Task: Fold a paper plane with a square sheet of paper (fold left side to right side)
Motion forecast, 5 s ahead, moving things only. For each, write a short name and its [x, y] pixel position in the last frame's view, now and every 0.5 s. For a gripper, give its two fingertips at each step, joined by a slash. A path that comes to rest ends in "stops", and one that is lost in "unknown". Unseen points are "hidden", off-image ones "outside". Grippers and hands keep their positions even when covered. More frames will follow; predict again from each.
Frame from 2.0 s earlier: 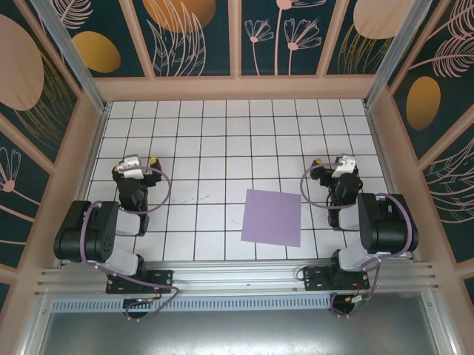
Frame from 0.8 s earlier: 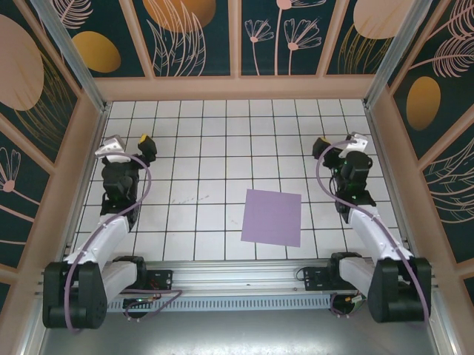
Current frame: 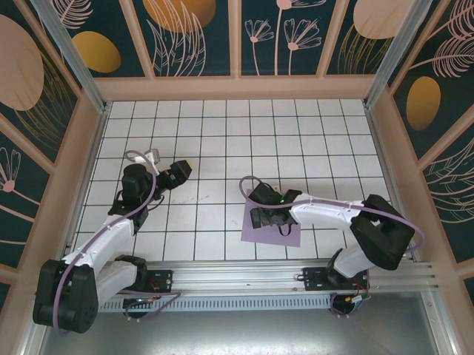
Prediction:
purple square paper: [272, 217] [261, 209] [241, 184] [241, 184] [241, 184] [240, 183] [240, 178] [251, 154] [240, 148] [237, 159] [237, 173]
robot's left gripper: [173, 171]/[189, 163] [171, 170]/[187, 162] [173, 172]/[190, 164] [205, 181]/[213, 176] [217, 193]/[224, 189] [217, 194]/[224, 190] [215, 189]/[223, 185] [192, 149]/[205, 147] [212, 132]/[215, 146] [218, 138]/[218, 138] [221, 170]/[222, 170]
robot's right gripper: [260, 218]/[285, 213] [248, 210]/[272, 205] [228, 185]/[251, 179] [247, 162]/[270, 160] [248, 171]/[271, 168] [238, 179]/[259, 174] [239, 181]/[248, 180] [245, 152]/[248, 151] [243, 149]/[244, 146] [247, 145]/[254, 137] [269, 156]/[285, 155]

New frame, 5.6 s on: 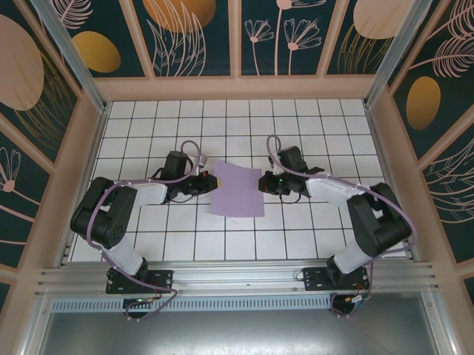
purple square paper: [238, 190] [240, 190] [243, 190] [245, 190] [245, 190] stops
robot's left gripper: [219, 184]/[220, 184] [220, 184]/[226, 181] [234, 181]/[240, 178] [238, 183]/[242, 180] [238, 183]/[242, 180] [229, 177]/[237, 174] [234, 184]/[244, 182] stops
robot's right gripper: [259, 186]/[259, 186] [257, 192]/[257, 192] [255, 192]/[256, 192] [249, 175]/[255, 178] [243, 185]/[247, 187] [254, 188]/[254, 188] [258, 190]/[258, 190] [260, 180]/[269, 183] [267, 180]/[275, 183] stops

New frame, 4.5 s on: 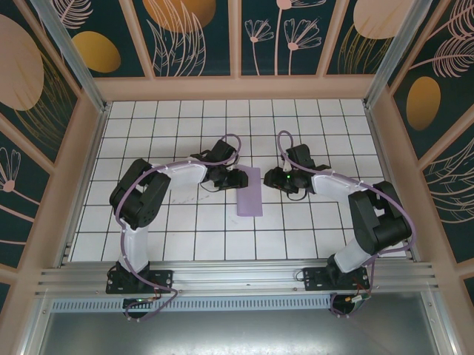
robot's left gripper: [235, 186]/[245, 185] [235, 186]/[245, 185] [235, 186]/[245, 185] [235, 186]/[245, 185] [235, 186]/[245, 185] [228, 181]/[243, 181] [246, 178]/[250, 178] [243, 192]/[246, 191] [239, 193]/[241, 193] [239, 187]/[241, 186] [244, 192]/[246, 192]
robot's right gripper: [266, 181]/[275, 184] [266, 182]/[274, 185] [265, 182]/[274, 185] [260, 189]/[261, 189] [259, 193]/[259, 193] stops

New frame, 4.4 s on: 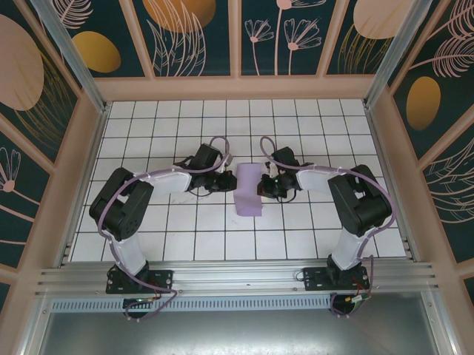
robot's left gripper: [235, 186]/[237, 186] [244, 192]/[246, 192] [243, 194]/[245, 194] [243, 194]/[245, 194] [243, 195]/[245, 195] [240, 209]/[242, 209] [240, 218]/[242, 219] [239, 183]/[240, 183] [241, 191]/[243, 191] stops
robot's right gripper: [259, 194]/[259, 194] [259, 194]/[259, 194] [257, 192]/[257, 192] [248, 178]/[248, 178] [248, 182]/[248, 182] [248, 182]/[248, 182] [248, 182]/[248, 182] [248, 183]/[248, 183] [248, 182]/[248, 182] [247, 178]/[249, 179] [254, 202]/[255, 202]

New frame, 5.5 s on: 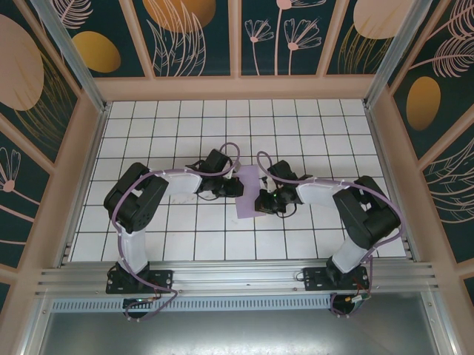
robot's left gripper: [240, 192]/[242, 192] [241, 188]/[243, 188] [240, 187]/[242, 187] [233, 170]/[235, 169] [229, 164]/[234, 164] [228, 168]/[232, 167] [235, 181]/[239, 181] stops
robot's right gripper: [256, 210]/[257, 210] [256, 210]/[257, 210] [257, 210]/[257, 210] [257, 210]/[257, 210] [255, 211]/[256, 211] [252, 193]/[261, 196] [261, 186]/[273, 191] [258, 197]/[268, 201] [257, 183]/[268, 188] [252, 195]/[263, 199] [253, 195]/[264, 199]

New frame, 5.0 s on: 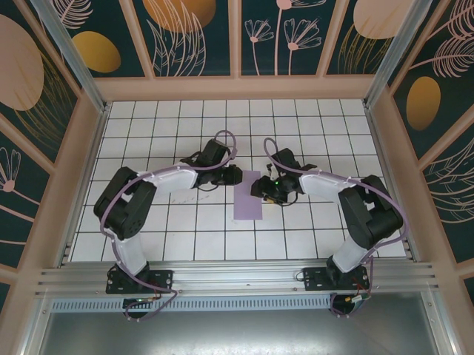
robot's left gripper: [236, 178]/[241, 178] [238, 190]/[242, 190] [237, 195]/[240, 195] [237, 196]/[240, 195] [238, 195]/[240, 195] [238, 195]/[240, 195] [238, 196]/[240, 196] [238, 196]/[240, 196] [238, 196]/[240, 196] [234, 191]/[241, 191] [223, 190]/[235, 193]
robot's right gripper: [253, 195]/[264, 199] [254, 193]/[266, 197] [254, 194]/[266, 198] [253, 200]/[264, 204] [252, 204]/[263, 208] [251, 204]/[262, 209] [253, 203]/[264, 207] [252, 203]/[263, 208] [248, 202]/[260, 206] [249, 192]/[259, 198] [246, 185]/[255, 191]

